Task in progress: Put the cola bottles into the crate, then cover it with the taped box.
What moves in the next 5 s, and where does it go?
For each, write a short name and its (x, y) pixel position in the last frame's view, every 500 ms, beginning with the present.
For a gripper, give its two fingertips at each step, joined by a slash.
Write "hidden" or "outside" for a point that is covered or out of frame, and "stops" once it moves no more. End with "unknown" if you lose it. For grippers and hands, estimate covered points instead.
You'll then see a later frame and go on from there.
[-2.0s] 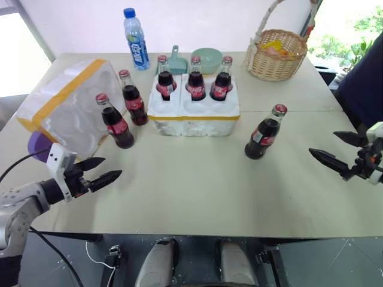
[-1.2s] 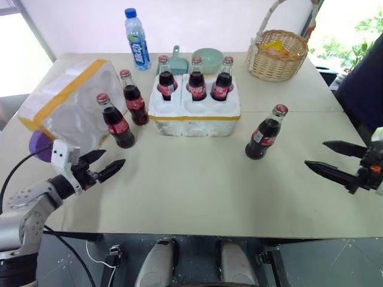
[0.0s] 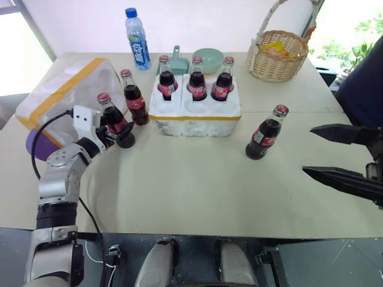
glass cola bottle: (117, 124) (128, 138) (178, 89) (201, 81) (206, 96) (205, 100) (203, 99) (201, 99) (201, 99) (200, 98) (204, 98)
glass cola bottle: (134, 100) (136, 99) (137, 99) (140, 97) (143, 96) (142, 96) (140, 97) (138, 97) (141, 97) (133, 93) (135, 53)
glass cola bottle: (264, 134) (267, 135) (268, 135) (271, 135) (274, 136) (272, 135) (271, 135) (269, 134) (269, 134) (268, 134) (272, 135)
white foam box with yellow tape: (72, 107) (73, 108) (73, 107) (77, 105) (81, 104) (79, 105) (77, 105) (74, 106) (74, 106) (70, 105) (77, 103)
left gripper: (114, 117)/(134, 123) (127, 131)/(142, 139) (178, 84)/(195, 92) (201, 78)/(217, 85) (205, 92)/(220, 102) (188, 93)/(207, 106) (120, 98)/(144, 106) (127, 96)/(150, 103) (134, 94)/(154, 100) (129, 93)/(148, 100) (136, 57)/(153, 63)
right gripper: (309, 130)/(302, 168) (309, 127)/(299, 160) (309, 130)/(293, 157) (308, 137)/(288, 162) (308, 134)/(287, 158) (304, 129)/(282, 153) (298, 130)/(278, 154) (296, 129)/(276, 152) (293, 130)/(274, 153) (288, 135)/(269, 161) (287, 135)/(268, 160)

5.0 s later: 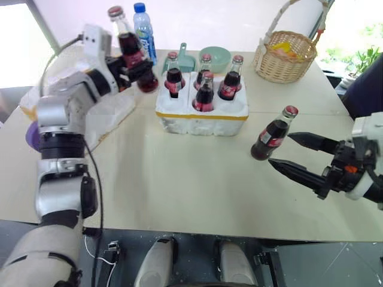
glass cola bottle: (204, 98) (198, 98) (201, 98) (201, 98) (198, 99) (198, 99) (198, 99) (197, 98) (193, 98) (190, 97) (193, 97)
glass cola bottle: (135, 53) (163, 72) (166, 80) (169, 90) (166, 98) (166, 98) (166, 98) (164, 98) (160, 98) (157, 97) (160, 97)
glass cola bottle: (272, 135) (266, 133) (268, 134) (268, 134) (266, 133) (266, 133) (266, 133) (263, 106) (248, 68) (229, 72) (223, 94)
white foam box with yellow tape: (77, 103) (69, 106) (72, 106) (72, 106) (70, 107) (72, 107) (71, 107) (68, 108) (63, 109) (59, 109) (63, 108)
left gripper: (136, 57)/(153, 63) (163, 76)/(179, 82) (164, 86)/(180, 93) (163, 91)/(179, 102) (156, 88)/(171, 103) (187, 126)/(193, 152) (190, 123)/(196, 149) (189, 121)/(196, 146) (184, 117)/(193, 142) (182, 115)/(192, 138) (181, 114)/(191, 137)
right gripper: (287, 135)/(268, 160) (290, 133)/(269, 156) (290, 134)/(269, 156) (292, 139)/(271, 158) (298, 148)/(274, 160) (291, 138)/(267, 146) (275, 132)/(253, 139) (266, 104)/(248, 113) (249, 66)/(232, 78) (231, 70)/(215, 79) (225, 91)/(206, 103)

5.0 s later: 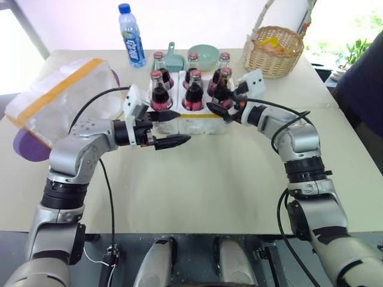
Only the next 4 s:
white foam box with yellow tape: (63, 108) (59, 109) (60, 110) (65, 109) (71, 108) (81, 62) (123, 3) (191, 31) (191, 56)
left gripper: (181, 114)/(191, 137) (133, 102)/(145, 127) (84, 112)/(97, 135) (62, 124)/(73, 142) (39, 136)/(49, 149) (53, 103)/(60, 114) (90, 36)/(95, 44) (133, 35)/(135, 43) (144, 50)/(145, 57)
right gripper: (225, 91)/(206, 103) (262, 102)/(247, 122) (278, 99)/(265, 123) (287, 97)/(272, 123) (296, 96)/(279, 123) (299, 103)/(282, 130) (304, 107)/(286, 133) (302, 115)/(282, 139) (301, 114)/(281, 138)

